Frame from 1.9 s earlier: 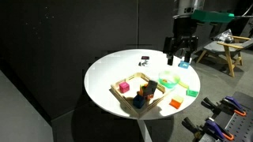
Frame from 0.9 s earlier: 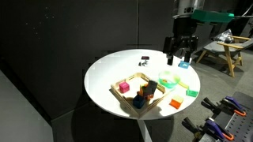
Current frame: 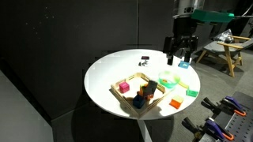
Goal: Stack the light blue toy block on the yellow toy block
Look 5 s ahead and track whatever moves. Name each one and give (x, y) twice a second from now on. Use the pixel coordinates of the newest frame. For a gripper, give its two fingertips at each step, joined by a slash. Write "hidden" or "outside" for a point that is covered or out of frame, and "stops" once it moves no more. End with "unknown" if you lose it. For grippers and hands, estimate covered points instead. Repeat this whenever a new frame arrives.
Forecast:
gripper: (187, 62)/(171, 65) (187, 62)/(171, 65) (185, 61)/(169, 64) (178, 56)/(164, 59) (171, 53)/(158, 57) (165, 57)/(154, 61) (160, 62)/(151, 68) (158, 67)/(152, 75) (158, 68)/(153, 76) (157, 69)/(152, 77) (155, 72)/(151, 80)

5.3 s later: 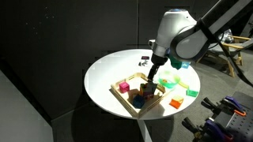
dark gray toy block: (151, 88) (151, 88) (151, 88) (151, 88) (151, 88) (151, 87) (153, 84) (157, 77) (164, 73) (171, 69) (175, 67)
gripper: (155, 73)/(150, 81) (154, 75)/(149, 83) (155, 76)/(150, 85) (155, 78)/(150, 86) (155, 79)/(150, 87) (154, 82)/(151, 87) (154, 79)/(151, 84) (159, 73)/(156, 77) (167, 70)/(163, 73) (174, 66)/(169, 69) (180, 65)/(174, 67)

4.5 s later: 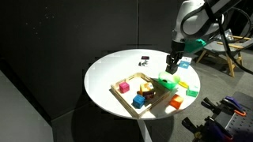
dark gray toy block: (172, 69) (175, 67) (178, 65) (178, 63) (177, 62) (177, 62) (175, 62) (174, 61) (172, 61) (171, 62) (169, 64)
gripper: (174, 66)/(169, 68) (180, 65)/(174, 67) (182, 63)/(175, 64) (181, 62)/(175, 62) (181, 61)/(174, 61) (181, 61)/(174, 61) (182, 61)/(175, 61) (179, 60)/(172, 60) (176, 60)/(169, 59) (174, 62)/(167, 61) (173, 63)/(166, 62)

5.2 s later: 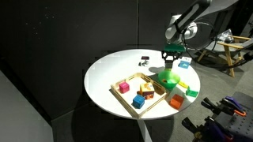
gripper: (172, 63)/(166, 63) (172, 64)/(166, 63) (172, 64)/(166, 64) (175, 63)/(164, 63) (174, 62)/(163, 61) (174, 59)/(163, 58) (177, 56)/(166, 57) (182, 54)/(171, 56) (186, 52)/(176, 54) (191, 50)/(181, 53) (197, 47)/(188, 50)

